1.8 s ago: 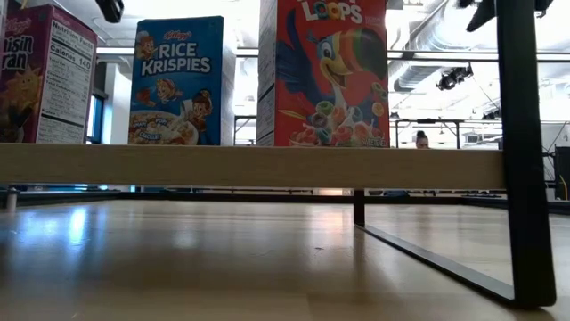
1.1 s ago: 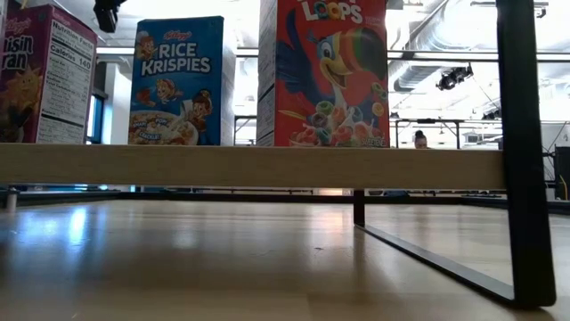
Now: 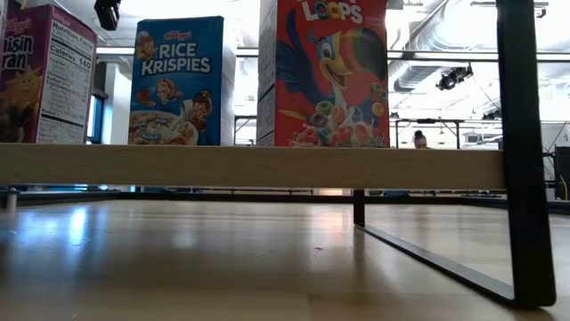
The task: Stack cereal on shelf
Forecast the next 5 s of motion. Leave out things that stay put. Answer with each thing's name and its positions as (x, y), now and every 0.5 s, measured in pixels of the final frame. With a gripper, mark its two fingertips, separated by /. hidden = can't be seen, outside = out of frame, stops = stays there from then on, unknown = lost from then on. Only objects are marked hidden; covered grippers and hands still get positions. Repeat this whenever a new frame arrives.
blue Rice Krispies box: hidden hidden hidden hidden hidden hidden hidden (160, 22) (145, 28) (120, 37) (95, 47)
red Froot Loops box: (323, 67) (323, 67) (323, 67) (323, 67) (323, 67) (323, 67) (326, 67) (341, 68) (348, 68) stops

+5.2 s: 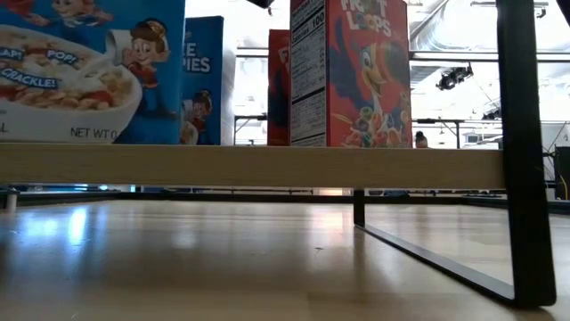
right gripper: outside outside outside (460, 43)/(462, 49) (431, 35)/(433, 42) (405, 29)/(406, 37) (435, 22)/(434, 28) (435, 4)/(434, 10) outside outside outside

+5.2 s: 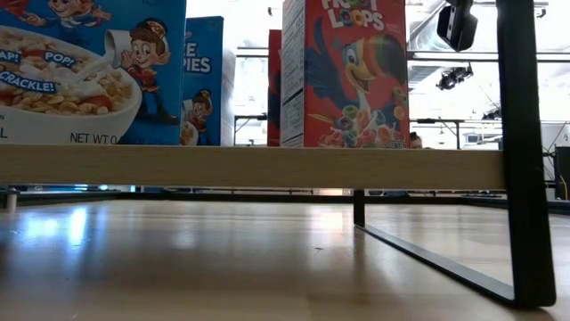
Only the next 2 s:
right gripper: outside outside outside (461, 29)/(464, 31) (463, 59)/(465, 63)

